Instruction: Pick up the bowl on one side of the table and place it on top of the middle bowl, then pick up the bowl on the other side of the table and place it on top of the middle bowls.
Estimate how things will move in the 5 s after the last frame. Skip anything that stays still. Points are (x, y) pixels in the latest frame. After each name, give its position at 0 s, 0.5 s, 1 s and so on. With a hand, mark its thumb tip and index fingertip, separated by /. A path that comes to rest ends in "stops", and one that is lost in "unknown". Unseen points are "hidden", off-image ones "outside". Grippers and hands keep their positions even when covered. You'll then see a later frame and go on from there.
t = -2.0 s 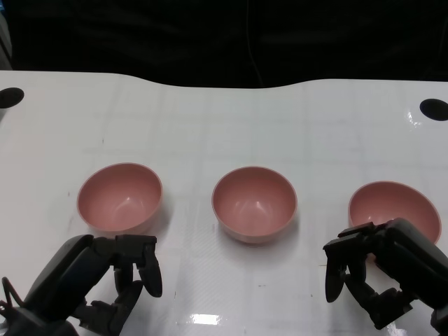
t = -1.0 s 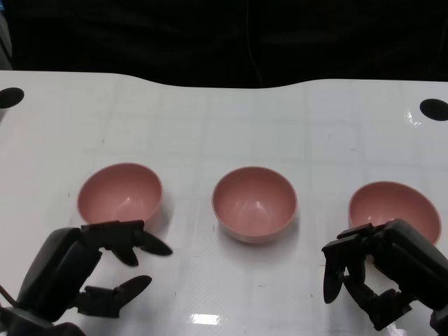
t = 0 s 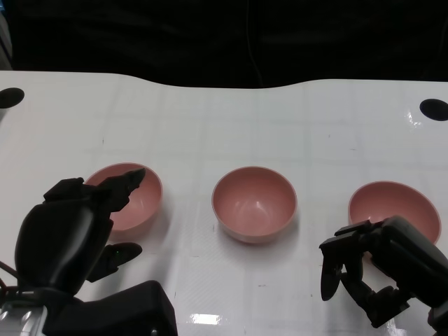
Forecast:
pink bowl: (120, 200) (120, 200) (119, 199) (114, 198) (131, 189) (188, 152) (225, 169) (249, 187) (253, 201) stops
left robot hand: (141, 249)/(145, 169) (142, 244)/(144, 178) (142, 242)/(143, 189) (141, 243)/(145, 206) (157, 226)/(156, 196) (208, 200)/(197, 175) (230, 217)/(228, 191) (242, 232)/(255, 191) (239, 241)/(270, 169) (235, 244)/(258, 156) (214, 255)/(236, 169)

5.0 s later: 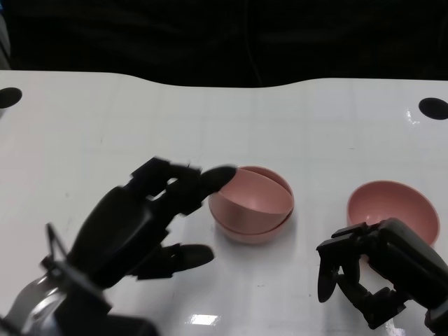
pink bowl: (394, 221) (394, 221) (394, 221) (394, 221) (394, 222) (395, 222) (393, 209) (365, 169) (302, 142) (265, 153) (248, 193)
left robot hand: (214, 255)/(236, 169) (171, 265)/(197, 270) (147, 282)/(169, 309) (142, 284)/(162, 306) (145, 283)/(165, 305) (148, 283)/(169, 304) stops
right robot hand: (338, 275)/(321, 302) (338, 270)/(320, 292) (337, 250)/(307, 230) (356, 260)/(336, 190) (374, 262)/(355, 208) (392, 263)/(374, 225) (378, 254)/(364, 229) (351, 221)/(339, 202) (303, 195)/(295, 178) (271, 204)/(261, 188) (263, 220)/(237, 198)

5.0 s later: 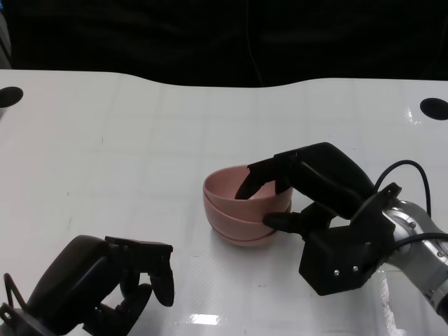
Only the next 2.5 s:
pink bowl: (246, 207) (253, 200) stops
pink bowl: (248, 193) (256, 189) stops
right robot hand: (263, 220)/(237, 198) (261, 216)/(232, 179) (282, 233)/(252, 180) (309, 265)/(279, 213) (328, 267)/(303, 247) (347, 269)/(328, 280)

